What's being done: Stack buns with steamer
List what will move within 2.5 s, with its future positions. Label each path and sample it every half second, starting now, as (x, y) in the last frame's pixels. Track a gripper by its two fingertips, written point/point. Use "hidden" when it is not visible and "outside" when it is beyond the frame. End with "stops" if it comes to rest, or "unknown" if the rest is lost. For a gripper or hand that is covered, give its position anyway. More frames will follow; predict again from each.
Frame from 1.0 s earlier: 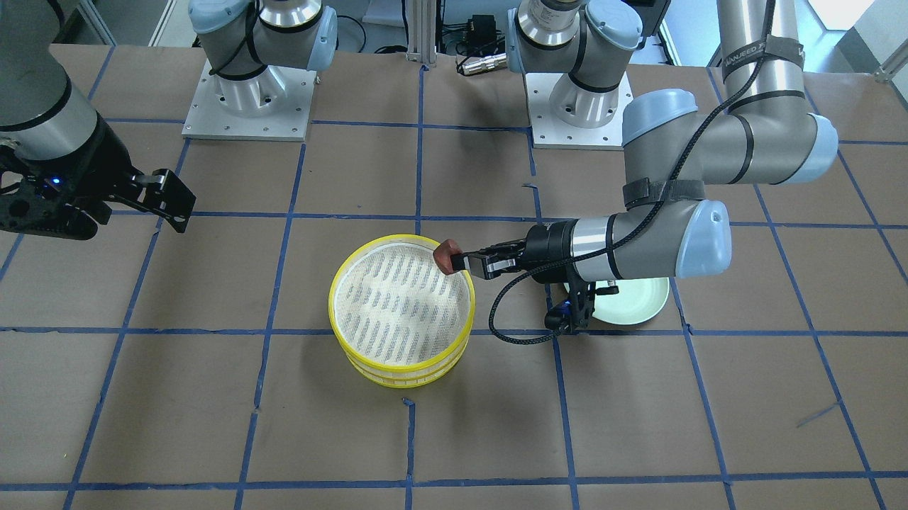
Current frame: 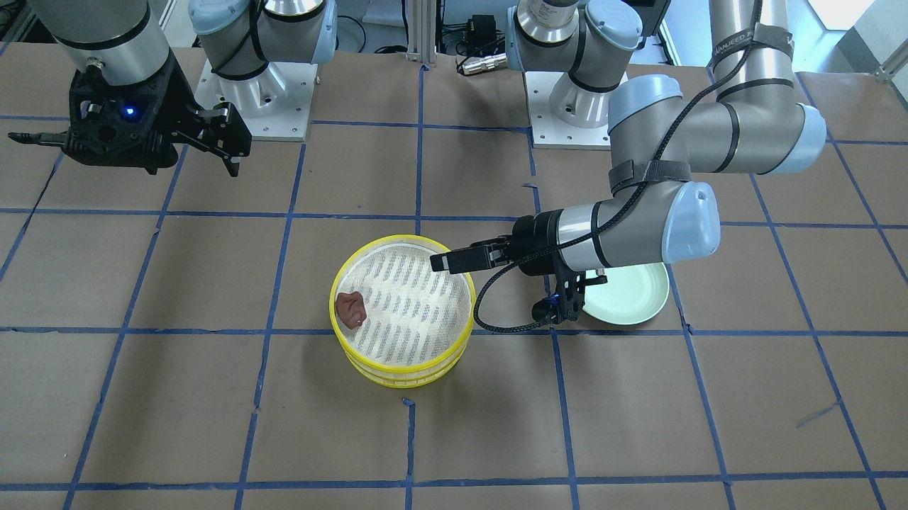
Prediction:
robot's left gripper: (468, 253)/(434, 264) (526, 262)/(481, 271) (598, 220)/(539, 223) (620, 155)/(553, 155) (619, 146)/(553, 146) (620, 146)/(554, 145)
robot's right gripper: (234, 172)/(160, 170) (237, 172)/(163, 171) (244, 168)/(166, 168) (264, 159)/(184, 161) (265, 160)/(186, 165) (267, 161)/(189, 167)

